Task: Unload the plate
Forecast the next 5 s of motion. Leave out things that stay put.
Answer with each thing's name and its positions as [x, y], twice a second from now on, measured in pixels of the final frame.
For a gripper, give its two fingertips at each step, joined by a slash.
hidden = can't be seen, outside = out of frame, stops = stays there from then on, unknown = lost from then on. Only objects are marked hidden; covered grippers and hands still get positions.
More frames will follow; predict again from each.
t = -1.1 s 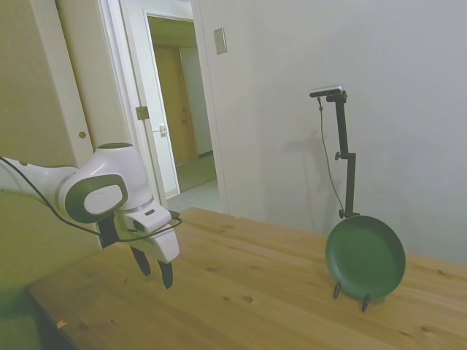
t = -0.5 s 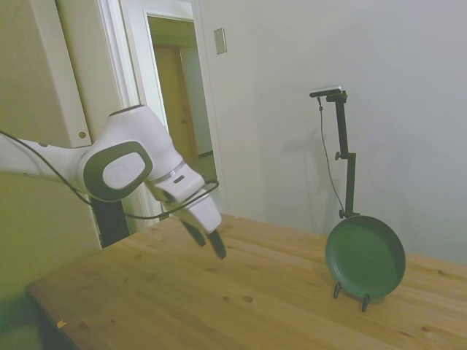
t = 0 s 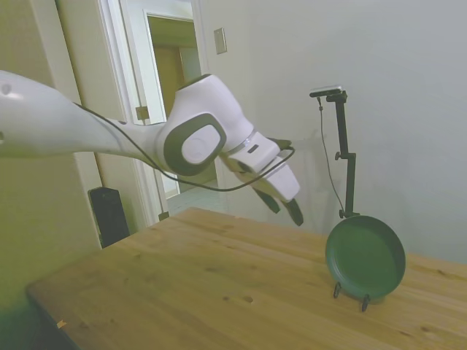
green plate: [366, 257] [366, 257] [366, 257] [366, 257] [366, 257] [366, 257] [366, 257] [371, 257] [380, 257] [375, 239] [330, 218]
black wire plate stand: [360, 273] [360, 273] [360, 273] [360, 273] [360, 273] [360, 273] [360, 273] [368, 273] [382, 274] stops
gripper: [301, 223]/[280, 211] [311, 216]/[291, 202] [350, 207]/[331, 188] [356, 217]/[339, 196] [371, 224]/[355, 202] [372, 231]/[357, 209] [373, 232]/[359, 212] [371, 229]/[362, 217] [368, 225]/[365, 220] [364, 206]/[364, 206] [315, 176]/[315, 176]

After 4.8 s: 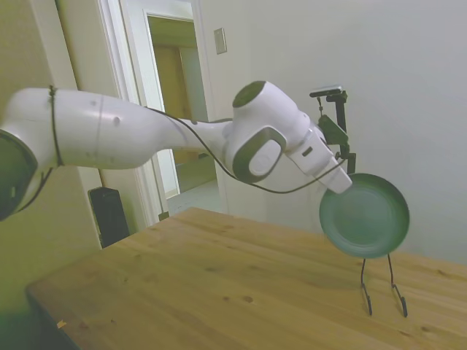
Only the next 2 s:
green plate: [364, 216] [278, 221] [276, 251] [275, 271] [275, 273]
gripper: [348, 182]/[348, 182] [267, 194]/[267, 194] [260, 246]/[260, 246] [263, 249]/[263, 249] [250, 228]/[246, 225]

